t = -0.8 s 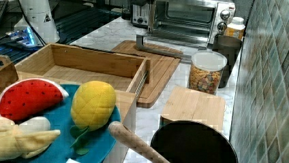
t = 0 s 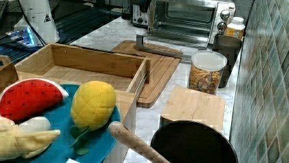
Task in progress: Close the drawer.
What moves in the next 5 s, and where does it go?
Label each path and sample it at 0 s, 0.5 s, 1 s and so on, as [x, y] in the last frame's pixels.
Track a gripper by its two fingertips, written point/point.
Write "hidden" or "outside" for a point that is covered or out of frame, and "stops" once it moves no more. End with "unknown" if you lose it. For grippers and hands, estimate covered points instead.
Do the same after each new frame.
wooden drawer with black handle: [88, 73] [88, 73] [88, 73] [87, 73] [86, 74] [86, 75] [75, 89] [65, 102] hidden hidden hidden
black robot gripper: [143, 13]/[145, 12] [134, 28]/[136, 27] [126, 39]/[128, 39] [120, 46]/[123, 45] [117, 51]/[119, 50] [113, 55]/[115, 54] [103, 68]/[105, 67] [94, 81]/[96, 80] [91, 84]/[94, 83] [89, 87]/[91, 86] [89, 88]/[91, 87]

